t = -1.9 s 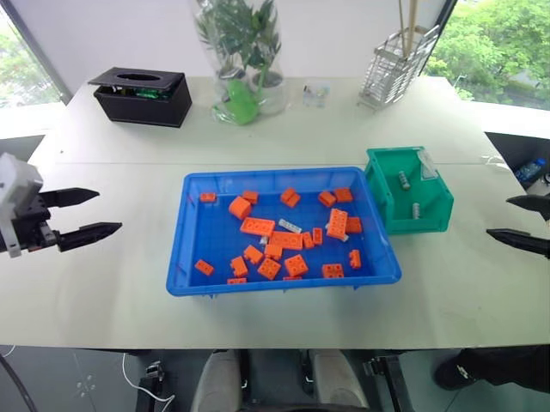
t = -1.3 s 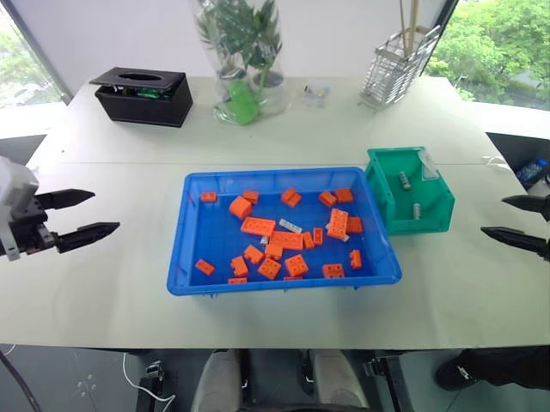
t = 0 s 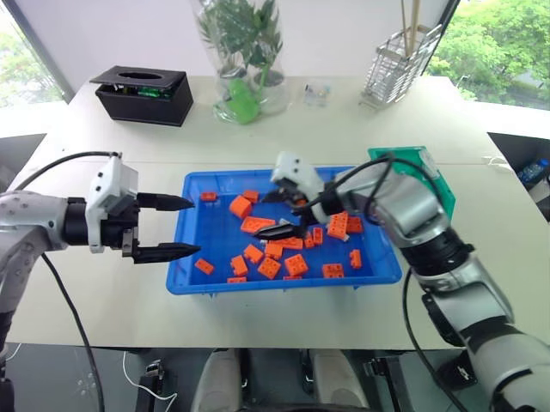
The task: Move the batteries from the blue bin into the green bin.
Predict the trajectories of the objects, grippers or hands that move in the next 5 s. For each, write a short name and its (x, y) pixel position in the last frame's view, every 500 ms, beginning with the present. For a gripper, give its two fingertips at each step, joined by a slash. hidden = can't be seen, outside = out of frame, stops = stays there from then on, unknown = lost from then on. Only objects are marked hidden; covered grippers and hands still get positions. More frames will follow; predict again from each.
gray battery: (266, 234) (266, 234) (266, 234) (266, 234) (266, 234) (277, 225) (327, 190) (394, 207) hidden hidden hidden
gray battery: (290, 226) hidden hidden hidden hidden hidden (292, 226) (292, 226) (292, 226) (292, 226) (304, 210)
long orange brick: (257, 227) (256, 226) (239, 224) (221, 237) (211, 245) stops
small orange brick: (273, 251) (273, 251) (273, 251) (275, 253) (282, 255) (289, 255) stops
left gripper: (194, 204)/(201, 248) (197, 203)/(205, 246) (198, 200)/(206, 243) (203, 198)/(212, 241) (208, 195)/(217, 238) (213, 195)/(221, 238) (224, 203)/(232, 245) (233, 202)/(239, 245) (232, 202)/(238, 244) (231, 200)/(239, 242) (235, 197)/(242, 240)
right gripper: (260, 200)/(253, 235) (257, 209)/(250, 236) (241, 215)/(236, 233) (256, 221)/(251, 241) (266, 226)/(261, 246) (277, 216)/(272, 236) (334, 173)/(319, 195) (394, 171)/(368, 197) (297, 191)/(284, 222) (299, 206)/(286, 228) (308, 202)/(301, 214)

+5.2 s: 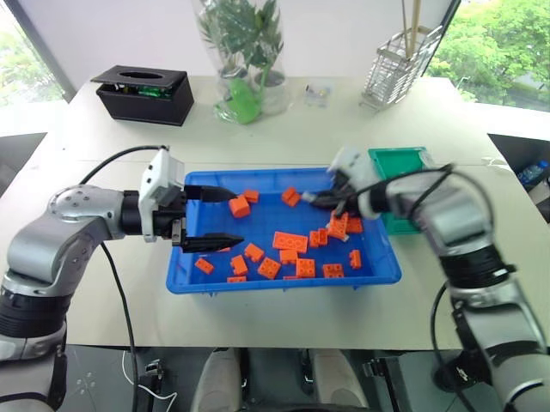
gray battery: (312, 199) (407, 182) (414, 214) hidden hidden hidden hidden (414, 214) (414, 214) hidden (414, 214)
gray battery: (337, 233) (337, 233) (337, 233) (337, 233) (337, 233) (337, 233) (337, 233) (337, 233) (333, 233) (335, 221) (397, 150)
long orange brick: (338, 223) (338, 223) (337, 223) (337, 222) (339, 218) (341, 216) stops
left gripper: (237, 196)/(244, 239) (244, 198)/(250, 241) (248, 198)/(254, 241) (244, 200)/(251, 242) (243, 197)/(251, 240) (243, 196)/(251, 238) (247, 195)/(254, 238) (250, 195)/(257, 238) (248, 194)/(256, 237) (246, 193)/(255, 236) (235, 197)/(245, 237)
right gripper: (314, 195)/(310, 203) (397, 175)/(391, 184) (355, 186)/(348, 212) (331, 205)/(329, 236) (296, 205)/(291, 229) (274, 212)/(273, 230) (310, 219)/(304, 233) (345, 225)/(335, 236) (334, 228)/(329, 238) (334, 219)/(333, 227) (393, 147)/(387, 152)

